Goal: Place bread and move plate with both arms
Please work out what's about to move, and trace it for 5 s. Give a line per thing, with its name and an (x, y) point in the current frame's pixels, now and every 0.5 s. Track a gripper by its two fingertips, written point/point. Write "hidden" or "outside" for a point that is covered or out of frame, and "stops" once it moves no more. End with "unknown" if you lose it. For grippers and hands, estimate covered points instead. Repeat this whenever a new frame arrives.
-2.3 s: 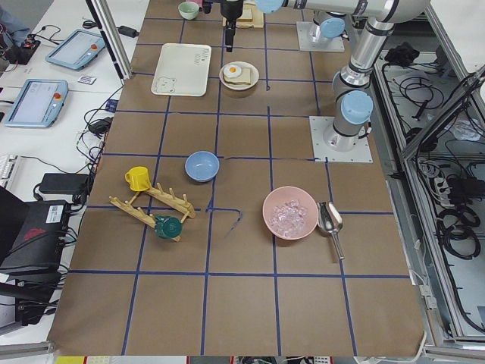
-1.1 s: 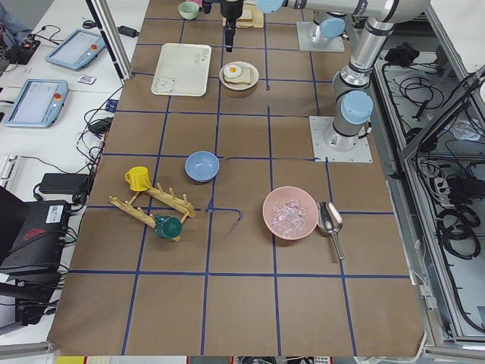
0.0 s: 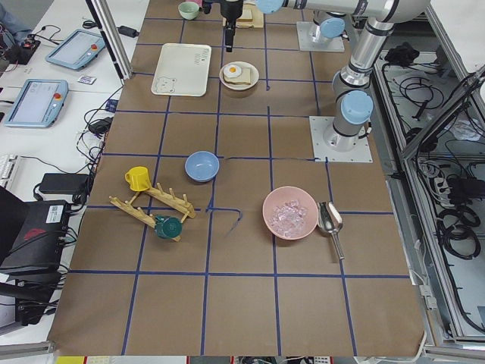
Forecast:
robot's right gripper: outside outside outside outside outside outside (236, 11)/(241, 3) (235, 17)/(240, 9) (234, 20)/(238, 12) stops

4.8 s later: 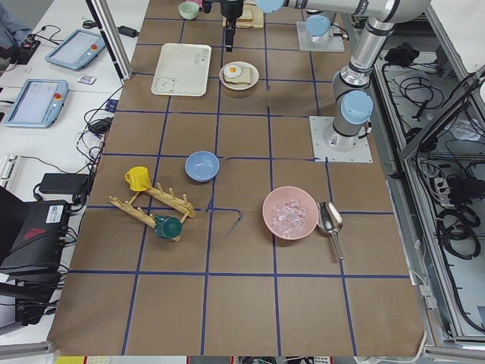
plain bread slice: (243, 14) (244, 14) (245, 13) (243, 13) (242, 13) (240, 20) (238, 44) (237, 60) (239, 64) (238, 66) (237, 69)
robot's right gripper: (234, 22)/(238, 15) (235, 21)/(237, 17) (237, 18)/(237, 18) (238, 8)/(238, 8) outside (227, 14)/(227, 14) (223, 41)/(223, 41) (227, 57)/(227, 57) (229, 62)/(230, 61) (228, 63)/(230, 62) (222, 63)/(232, 56)

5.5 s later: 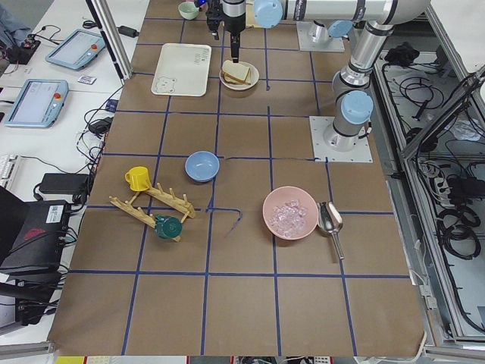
plain bread slice: (236, 71) (236, 71) (236, 71) (236, 71) (235, 71) (234, 70) (228, 67) (222, 64) (211, 62) (196, 61) (186, 61)
round cream plate: (239, 76) (239, 76) (239, 76) (239, 76) (238, 76) (237, 75) (231, 72) (225, 68) (214, 66) (199, 64) (189, 63)
bread slice with fried egg: (237, 74) (237, 74) (237, 74) (237, 74) (237, 74) (236, 74) (230, 71) (224, 68) hidden hidden hidden
robot's left gripper: (236, 63)/(236, 48) (243, 84)/(242, 69) (246, 95)/(244, 81) (245, 98)/(243, 85) (243, 95)/(243, 92) (239, 92)/(239, 90) (235, 86)/(235, 86) (230, 81)/(230, 81) (217, 77)/(217, 76) (201, 76)/(201, 75) (193, 77)/(193, 76)
robot's right gripper: (219, 42)/(228, 33) (233, 14)/(238, 5) outside outside stops

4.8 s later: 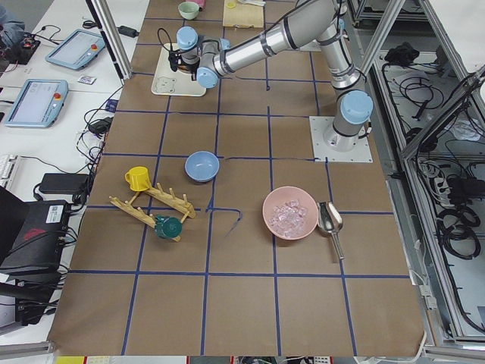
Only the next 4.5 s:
robot's left gripper: (195, 76)/(195, 76) (192, 79)/(192, 78) (192, 81)/(192, 80) (189, 82)/(189, 81) (188, 84)/(188, 79) (192, 80)/(190, 63) (211, 73)/(210, 57) (224, 63)/(224, 47) (222, 51)/(223, 35) (220, 45)/(221, 30)

